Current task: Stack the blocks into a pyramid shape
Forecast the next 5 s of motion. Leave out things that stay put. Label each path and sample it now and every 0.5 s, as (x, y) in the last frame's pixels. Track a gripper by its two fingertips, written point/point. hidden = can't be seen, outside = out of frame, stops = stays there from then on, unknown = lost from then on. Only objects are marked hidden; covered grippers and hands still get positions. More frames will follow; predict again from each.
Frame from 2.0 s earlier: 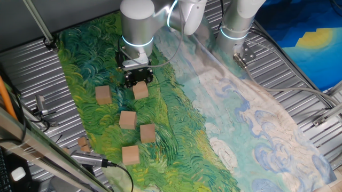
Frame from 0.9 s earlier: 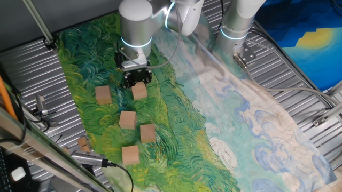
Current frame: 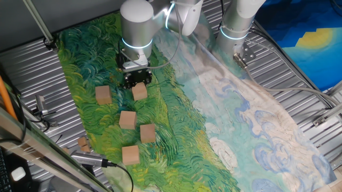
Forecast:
gripper: (144, 87)/(132, 90) (144, 87)/(132, 91) (144, 87)/(132, 91) (144, 87)/(132, 91) (144, 87)/(132, 90) (144, 86)/(132, 90) (143, 86)/(132, 90) (143, 86)/(132, 90) (145, 85)/(130, 90) (145, 82)/(129, 88) (150, 80)/(132, 84)

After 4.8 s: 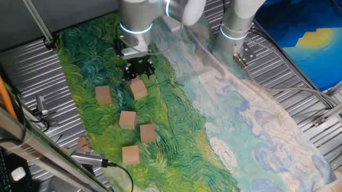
gripper: (148, 79)/(131, 83) (153, 85)/(141, 87) (153, 92)/(152, 92) (154, 91)/(154, 91) (153, 92)/(153, 92) (153, 92)/(153, 92) (156, 95)/(156, 95) (165, 104)/(165, 104) (153, 109)/(153, 109) stops

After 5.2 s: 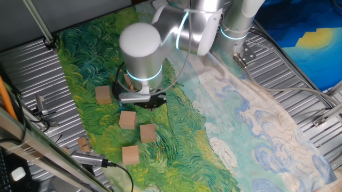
gripper: (152, 109)/(152, 109) (151, 109)/(151, 109) (151, 110)/(151, 110) (145, 109)/(145, 109) (129, 109)/(128, 109) (131, 109)/(123, 109) (138, 108)/(117, 109) (139, 110)/(115, 111) (141, 113)/(117, 113) (141, 116)/(120, 115) (139, 116)/(122, 115)

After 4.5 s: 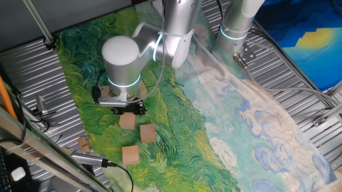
wooden cube block: (128, 120) (128, 119) (128, 119) (131, 113) (142, 103) (145, 102) (147, 101) (146, 101) stops
gripper: (141, 116)/(120, 115) (139, 116)/(122, 115) (136, 115)/(122, 114) (139, 108)/(125, 109) (150, 97)/(137, 100) (153, 96)/(140, 99) (152, 96)/(139, 99) (152, 95)/(139, 99) (150, 95)/(137, 99) stops

